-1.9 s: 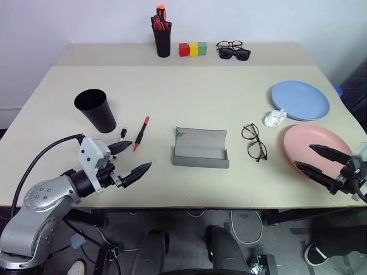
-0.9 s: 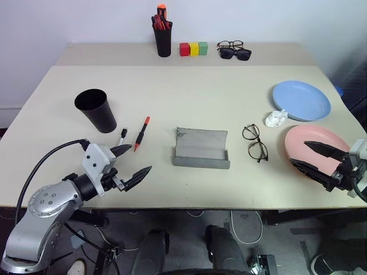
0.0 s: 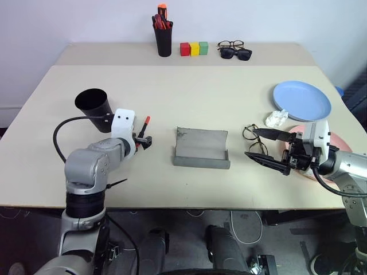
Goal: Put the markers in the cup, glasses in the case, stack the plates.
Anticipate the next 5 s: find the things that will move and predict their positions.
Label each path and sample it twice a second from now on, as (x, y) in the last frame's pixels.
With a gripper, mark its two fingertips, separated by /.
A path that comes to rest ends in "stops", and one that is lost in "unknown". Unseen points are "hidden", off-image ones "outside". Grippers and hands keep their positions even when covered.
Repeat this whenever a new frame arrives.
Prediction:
red and black marker: (142, 133) (143, 133) (139, 127) (115, 97) (91, 67) (81, 59) (89, 82) (96, 105) (102, 109) (101, 109) (103, 106)
white marker with black cap: hidden hidden hidden hidden hidden (120, 142) (118, 143) (117, 143) (119, 142) (119, 143) (116, 134)
left gripper: (124, 137)/(146, 142) (128, 136)/(145, 138) (128, 129)/(140, 129) (108, 98)/(117, 98) (87, 68)/(94, 68) (79, 60)/(86, 60) (92, 89)/(109, 92) (104, 117)/(131, 123) (104, 140)/(125, 143) (112, 137)/(129, 137) (112, 127)/(117, 127)
right gripper: (252, 130)/(244, 152) (256, 134)/(246, 156) (255, 135)/(246, 156) (244, 127)/(237, 148) (233, 118)/(227, 140) (226, 112)/(220, 134) (231, 112)/(224, 133) (235, 112)/(227, 133) (237, 114)/(228, 134) (239, 114)/(230, 133) (245, 116)/(234, 135)

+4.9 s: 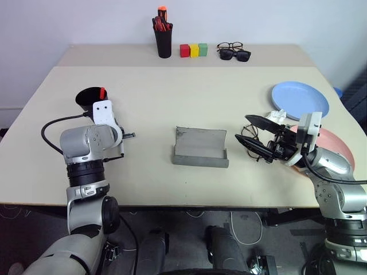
red and black marker: (103, 105) (102, 107) (102, 108) hidden (97, 111) (100, 110) (101, 109) (100, 109) stops
white marker with black cap: (122, 142) (93, 100) (65, 58) hidden hidden hidden hidden hidden hidden hidden hidden
gray glasses case: (201, 148) (201, 148) (201, 148) (200, 148) (198, 148) (200, 148) (204, 148) (209, 147) stops
left gripper: (118, 136)/(123, 136) (89, 90)/(94, 90) (60, 44)/(65, 44) (75, 61)/(96, 64) (163, 103)/(176, 115) (192, 144)/(195, 158) (200, 156)/(201, 166) (206, 161)/(208, 167) (202, 160)/(204, 167) (186, 152)/(187, 167) (172, 157)/(173, 177)
right gripper: (245, 116)/(235, 135) (244, 113)/(233, 132) (243, 110)/(232, 129) (251, 111)/(239, 130) (264, 135)/(253, 153) (279, 157)/(265, 171) (282, 156)/(267, 169) (282, 150)/(266, 163) (274, 142)/(260, 153) (264, 139)/(254, 147) (255, 138)/(248, 145)

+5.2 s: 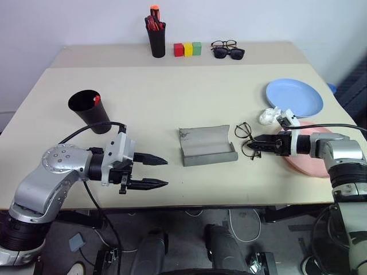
gray glasses case: (207, 146) (205, 146) (205, 146) (201, 148) (199, 149) (199, 149) (200, 149) (200, 149) (202, 149) (204, 151) (205, 155)
round-framed eyeglasses: (248, 140) (246, 140) (244, 140) (241, 127) (221, 119) (202, 137) (198, 139) (199, 148) (200, 148) (201, 150) (203, 154)
left gripper: (168, 163)/(169, 183) (168, 163)/(169, 183) (169, 161)/(171, 182) (169, 161)/(172, 181) (166, 166)/(169, 186) (160, 166)/(164, 186) (159, 167)/(163, 187) (157, 154)/(163, 172) (160, 115)/(167, 124) (177, 113)/(179, 116) (192, 138)/(194, 141)
right gripper: (252, 139)/(247, 145) (249, 136)/(243, 143) (243, 137)/(237, 143) (241, 124)/(238, 128) (222, 118)/(220, 122) (205, 136)/(203, 140) (201, 137)/(200, 143) (209, 136)/(210, 154) (241, 137)/(236, 160) (273, 158)/(260, 179) (293, 167)/(274, 187)

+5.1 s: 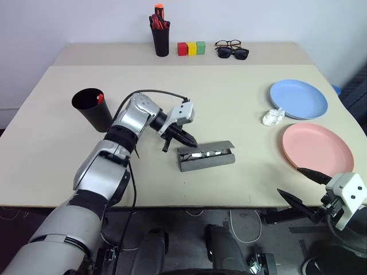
pink plate: (318, 151) (318, 151) (318, 151) (320, 142) (323, 133) (323, 133) (325, 139) (325, 139) (337, 131) (335, 93) (315, 92)
left gripper: (196, 143)/(197, 146) (203, 141)/(203, 155) (214, 130)/(213, 158) (215, 126)/(217, 154) (214, 124)/(217, 152) (208, 123)/(214, 151) (202, 124)/(210, 151) (204, 124)/(211, 150) (200, 123)/(208, 149) (199, 124)/(208, 149) (193, 123)/(204, 147)
right gripper: (296, 168)/(277, 188) (298, 159)/(278, 176) (298, 149)/(279, 161) (300, 135)/(287, 144) (305, 115)/(297, 122) (304, 102)/(298, 109) (301, 122)/(286, 135) (308, 144)/(293, 153) (308, 138)/(305, 141) (309, 102)/(304, 105) (302, 91)/(292, 97)

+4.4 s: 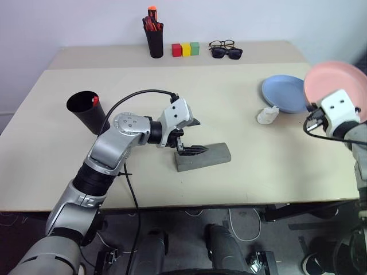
pink plate: (339, 93) (319, 92) (300, 91) (292, 92) (290, 91) (289, 91) (288, 91) (288, 90) (287, 90) (289, 91) (290, 92)
crumpled white tissue: (268, 115) (268, 115) (268, 115) (268, 115) (265, 114) (260, 113) (259, 111) (270, 102) (282, 93) (285, 93) (286, 94)
left gripper: (201, 124)/(209, 149) (194, 123)/(204, 148) (188, 123)/(200, 146) (186, 122)/(199, 144) (184, 121)/(197, 143) (182, 122)/(195, 145) (184, 123)/(197, 147) (180, 123)/(194, 147) (176, 123)/(190, 147) (169, 122)/(184, 144) (153, 127)/(170, 148)
right gripper: (310, 104)/(307, 107) (304, 93)/(295, 98) (297, 82)/(282, 89) (286, 94)/(273, 99) (271, 109)/(263, 111) (268, 115)/(261, 115) (271, 112)/(264, 113) (285, 94)/(280, 101) (299, 75)/(296, 88) (312, 97)/(304, 112) (333, 141)/(315, 155)

